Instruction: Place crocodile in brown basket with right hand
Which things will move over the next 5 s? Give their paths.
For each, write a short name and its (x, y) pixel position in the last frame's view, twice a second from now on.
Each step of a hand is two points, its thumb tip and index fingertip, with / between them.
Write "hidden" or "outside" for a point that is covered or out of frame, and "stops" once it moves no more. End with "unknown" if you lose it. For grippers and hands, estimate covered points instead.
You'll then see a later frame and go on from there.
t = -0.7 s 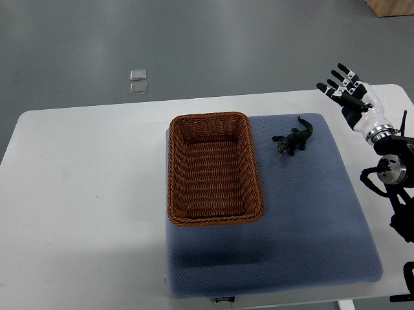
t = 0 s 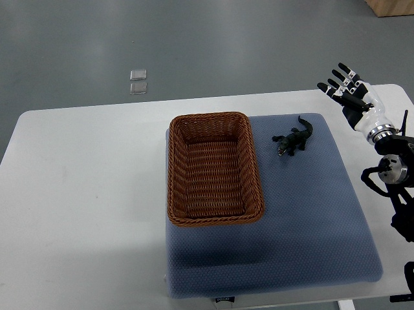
white and black five-fingered robot hand: (319, 85)/(340, 65) (318, 84)/(339, 64) (317, 84)/(337, 63) (315, 87)/(334, 62) (309, 102)/(320, 64) (309, 122)/(300, 78) (310, 141)/(287, 101) (306, 151)/(281, 115) (304, 153)/(279, 121) (301, 153)/(278, 127) (301, 153)/(280, 130)

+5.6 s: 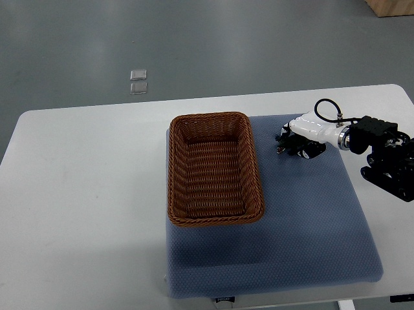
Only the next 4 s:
dark toy crocodile: (294, 138) (299, 113) (272, 95) (228, 126) (221, 151) (223, 172) (222, 185) (221, 191) (221, 191)
white and black five-fingered robot hand: (299, 154)/(281, 135) (303, 128)/(285, 112) (273, 111)/(255, 93) (228, 141)/(208, 123) (223, 143)/(201, 112) (227, 134)/(204, 90) (251, 105)/(247, 61) (286, 71)/(305, 37) (307, 73)/(324, 47)

